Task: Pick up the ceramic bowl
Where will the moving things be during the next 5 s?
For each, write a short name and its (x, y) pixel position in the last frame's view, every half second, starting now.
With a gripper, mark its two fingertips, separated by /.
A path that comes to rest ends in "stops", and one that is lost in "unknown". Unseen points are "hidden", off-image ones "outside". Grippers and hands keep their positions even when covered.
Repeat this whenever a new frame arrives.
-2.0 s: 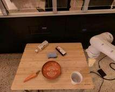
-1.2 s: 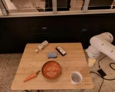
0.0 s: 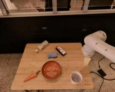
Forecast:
robot's right gripper: (84, 66)/(80, 53) (81, 64)/(77, 52) (76, 64)/(72, 51) (71, 65)/(66, 52) (68, 66)/(62, 53) (65, 66)/(58, 55) (64, 66)/(55, 56) (63, 66)/(53, 57) (63, 66)/(51, 59) (63, 66)/(51, 60) (63, 66)/(51, 62)

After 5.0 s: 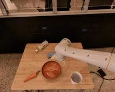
robot's right gripper: (63, 66)/(51, 62) (63, 66)/(51, 64) (63, 66)/(51, 64) (63, 66)/(51, 65) (63, 66)/(52, 66) (64, 66)/(52, 67) (64, 66)/(53, 67) (64, 66)/(53, 67) stops

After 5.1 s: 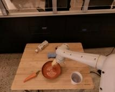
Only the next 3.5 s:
red-brown ceramic bowl: (51, 70) (51, 70) (52, 69) (51, 64) (51, 65) (52, 64) (52, 64) (53, 63)
robot's right gripper: (62, 66)/(52, 68) (61, 66)/(53, 67) (59, 65)/(56, 65) (60, 64)/(58, 65) (60, 63)/(58, 63) (60, 62)/(59, 62) (60, 61)/(59, 62) (60, 60)/(59, 61)

